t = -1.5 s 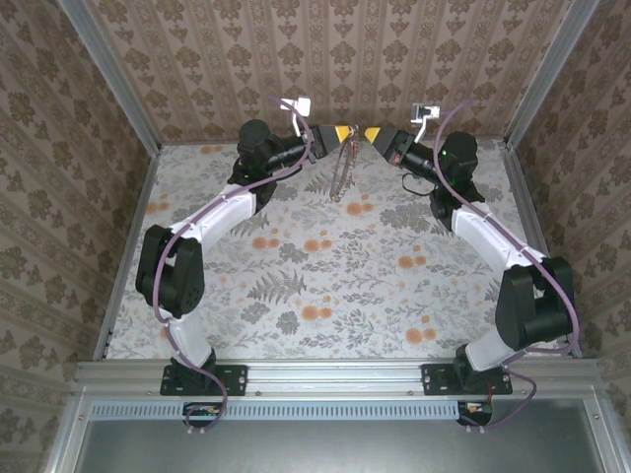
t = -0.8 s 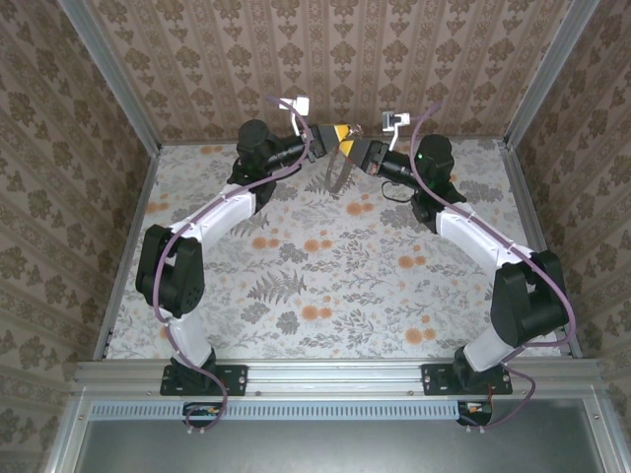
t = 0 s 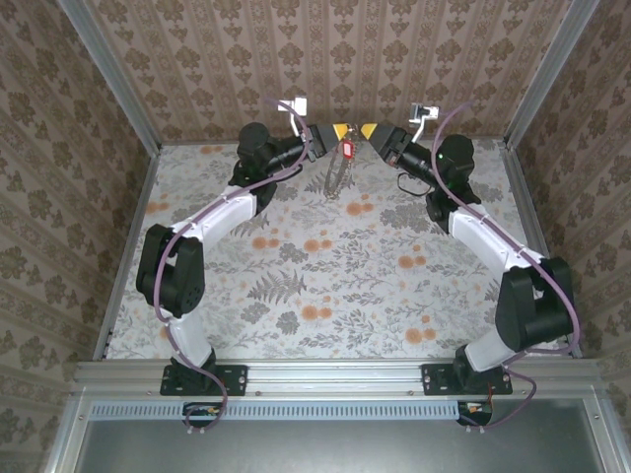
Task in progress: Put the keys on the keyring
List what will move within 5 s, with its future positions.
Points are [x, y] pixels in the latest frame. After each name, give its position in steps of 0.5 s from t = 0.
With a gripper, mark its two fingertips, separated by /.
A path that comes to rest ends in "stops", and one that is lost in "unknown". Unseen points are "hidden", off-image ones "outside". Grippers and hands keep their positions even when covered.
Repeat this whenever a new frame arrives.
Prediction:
metal plate with keyrings: [339, 166] [339, 165] [339, 164] [340, 164] [341, 166] [344, 167] [348, 169] stops
robot's right gripper: [364, 127]/[366, 131] [354, 121]/[354, 124] [352, 121]/[353, 124] [349, 120]/[350, 123] [349, 123]/[349, 124] [351, 127]/[354, 132] [375, 126]/[378, 128] [370, 131]/[371, 131] [360, 128]/[361, 129] stops

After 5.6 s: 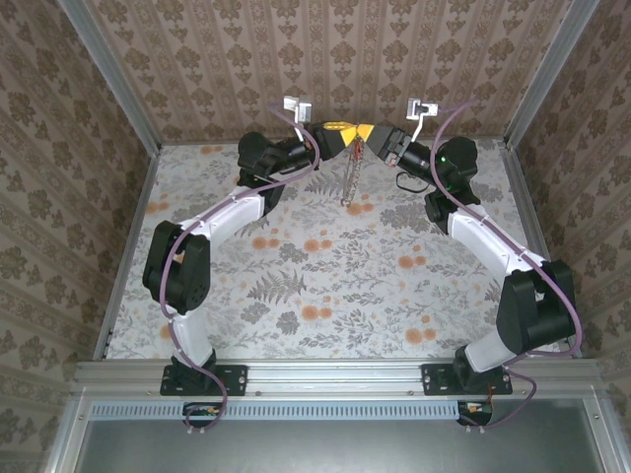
robot's left gripper: [355, 130]/[355, 130] [354, 128]/[354, 128] [354, 126]/[354, 128] [344, 120]/[346, 126] [336, 121]/[336, 125] [352, 146]/[351, 151] [352, 148]/[351, 153] [341, 134]/[340, 141] [351, 139]/[350, 145] stops
robot's right gripper: [359, 128]/[360, 128] [357, 125]/[357, 125] [358, 124]/[358, 124] [357, 129]/[357, 129] [355, 134]/[355, 134] stops

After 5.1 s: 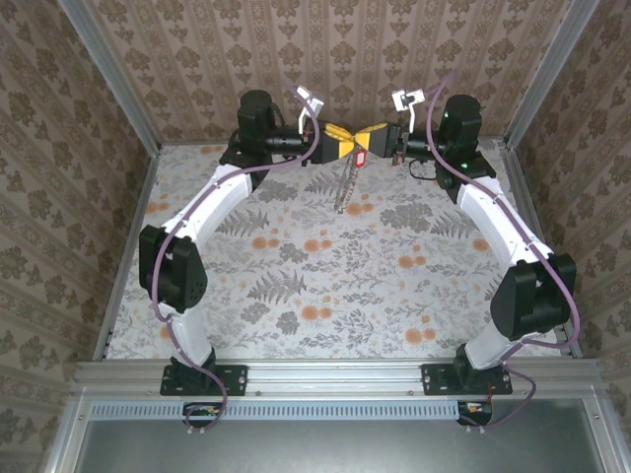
metal plate with keyrings: [347, 180] [346, 178] [349, 177] [352, 170] [347, 168] [349, 170] [350, 167] [339, 168] [344, 153] [341, 157] [347, 161]
key with red tag: [361, 157] [361, 157] [360, 151] [358, 145] [360, 146] [360, 150] [362, 153] [355, 158] [349, 159] [350, 153] [352, 146]
robot's left gripper: [353, 141]/[353, 147] [355, 142]/[355, 147] [355, 142]/[355, 142] [353, 130]/[353, 130] [352, 129]/[352, 129] [353, 131]/[353, 131] [353, 129]/[353, 129] [355, 133]/[355, 133] [353, 133]/[353, 133] [354, 134]/[354, 134] [353, 128]/[353, 128]
robot's right gripper: [357, 137]/[357, 136] [357, 138]/[357, 138] [357, 138]/[357, 137] [372, 138]/[376, 135] [365, 140]/[367, 134] [357, 144]/[359, 140] [357, 144]/[357, 144] [349, 150]/[349, 149] [343, 152]/[343, 152] [340, 156]/[343, 153] [370, 153]/[375, 149]

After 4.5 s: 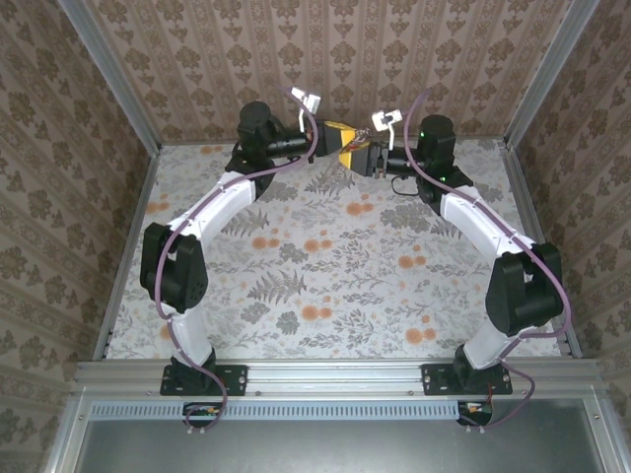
metal plate with keyrings: [341, 157] [347, 161] [346, 157] [349, 153] [348, 158] [346, 156] [347, 160] [348, 168] [345, 163] [349, 167] [351, 172]
key with red tag: [350, 153] [352, 146] [352, 139] [352, 134] [352, 136] [348, 138] [349, 143] [351, 149] [357, 148] [362, 148] [363, 144]
robot's left gripper: [354, 134]/[354, 134] [353, 128]/[353, 128] [351, 117]/[351, 117] [352, 115]/[352, 115] [353, 115]/[353, 115] [352, 114]/[352, 114] [353, 117]/[353, 117] [353, 124]/[353, 124] [352, 129]/[352, 129] stops
robot's right gripper: [340, 157]/[344, 154] [370, 153]/[375, 149] [369, 142]/[373, 139] [364, 136]/[367, 132] [353, 136]/[356, 132] [351, 134]/[351, 134] [352, 139]/[352, 139] [354, 146]/[354, 146] [360, 144]/[360, 144] [366, 144]/[367, 144] [367, 140]/[367, 140]

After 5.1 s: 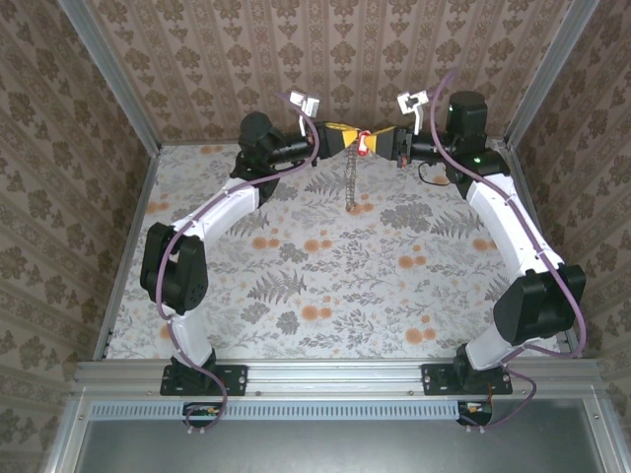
metal plate with keyrings: [351, 173] [352, 170] [357, 173] [360, 179] [362, 179] [361, 178] [360, 177] [358, 178] [352, 178] [340, 176] [331, 172]
key with red tag: [363, 143] [369, 145] [371, 145] [371, 143] [373, 144] [373, 142] [374, 140] [372, 140] [364, 143] [350, 146] [331, 150]
robot's left gripper: [355, 133]/[355, 133] [356, 135]/[356, 135] [357, 139]/[357, 139] [361, 143]/[361, 143] [361, 143]/[361, 143] [361, 143]/[361, 143] [361, 139]/[361, 139] [361, 139]/[361, 140] [352, 140]/[354, 143] [330, 137]/[332, 140] [312, 135]/[314, 138]
robot's right gripper: [367, 140]/[367, 140] [372, 141]/[372, 141] [375, 143]/[375, 143] [375, 138]/[375, 137] [377, 143]/[377, 143] [378, 142]/[379, 142] [376, 136]/[376, 136] [375, 136]/[375, 136] [368, 138]/[368, 138] [350, 145]/[351, 145] [333, 145]/[334, 145]

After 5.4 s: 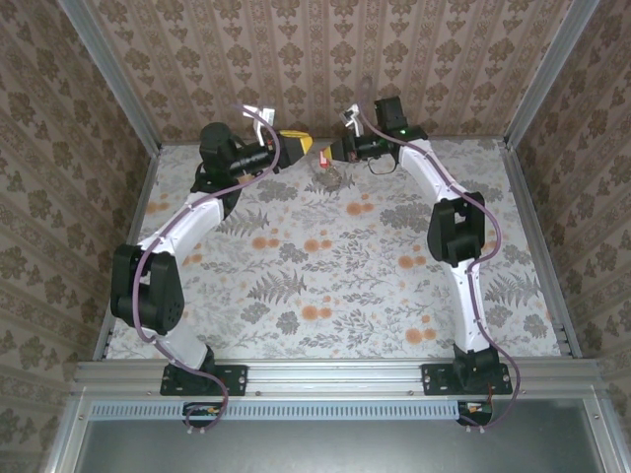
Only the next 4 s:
metal plate with keyrings: [325, 171] [284, 198] [283, 219] [285, 222] stops
key with red tag: [323, 159] [306, 201] [304, 232] [305, 243] [304, 251] [303, 256] stops
robot's left gripper: [308, 137]/[311, 140] [307, 141]/[310, 144] [313, 142]/[316, 145] [316, 143]/[319, 146] [307, 142]/[316, 151] [236, 161]/[266, 163] [175, 217]/[212, 211] [182, 233]/[216, 229] [186, 225]/[220, 222]
robot's right gripper: [324, 155]/[324, 155] [306, 197]/[307, 197] [303, 225]/[303, 225] [297, 249]/[304, 249] [318, 225]/[330, 225] [380, 175]/[406, 177] [428, 189]/[462, 196] [430, 199]/[464, 202] [426, 222]/[459, 224]

